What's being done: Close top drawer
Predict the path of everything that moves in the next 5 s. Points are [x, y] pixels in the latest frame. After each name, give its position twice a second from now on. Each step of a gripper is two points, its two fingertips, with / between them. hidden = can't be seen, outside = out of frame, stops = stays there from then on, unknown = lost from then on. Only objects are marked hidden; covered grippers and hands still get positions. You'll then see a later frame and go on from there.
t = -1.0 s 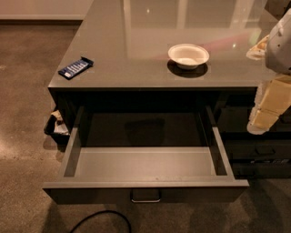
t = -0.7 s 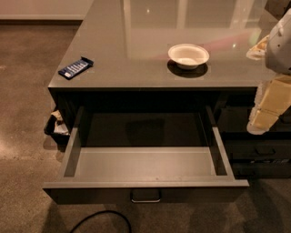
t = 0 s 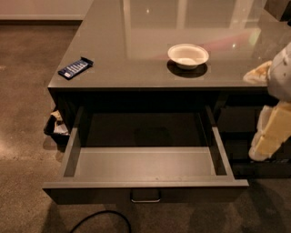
dark gray drawer: [145, 154] [145, 154] [145, 154] [145, 154] [145, 154] [145, 154] [145, 154] [145, 154] [145, 152] [145, 143] [145, 127]
robot gripper: [245, 79]/[256, 157] [240, 108]/[253, 193] [236, 140]/[247, 228] [229, 178]/[232, 229] [223, 198]/[223, 218] [218, 207]/[218, 211] [214, 208]/[215, 211] [210, 200]/[211, 203] [206, 191]/[207, 194] [202, 171]/[202, 199] [199, 144]/[198, 199]

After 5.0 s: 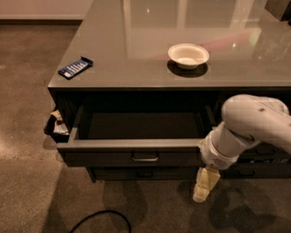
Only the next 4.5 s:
dark gray drawer: [145, 127] [145, 119] [145, 117] [145, 117] [145, 117] [145, 117] [145, 117] [145, 114] [145, 111] [145, 107]
robot gripper: [199, 144]/[198, 199] [192, 138]/[191, 186] [191, 138]/[190, 177] [188, 149]/[189, 165] [186, 155]/[187, 161] [182, 157]/[183, 160] [176, 152]/[178, 155] [175, 146]/[177, 148] [171, 140]/[173, 142] [171, 129]/[167, 153]

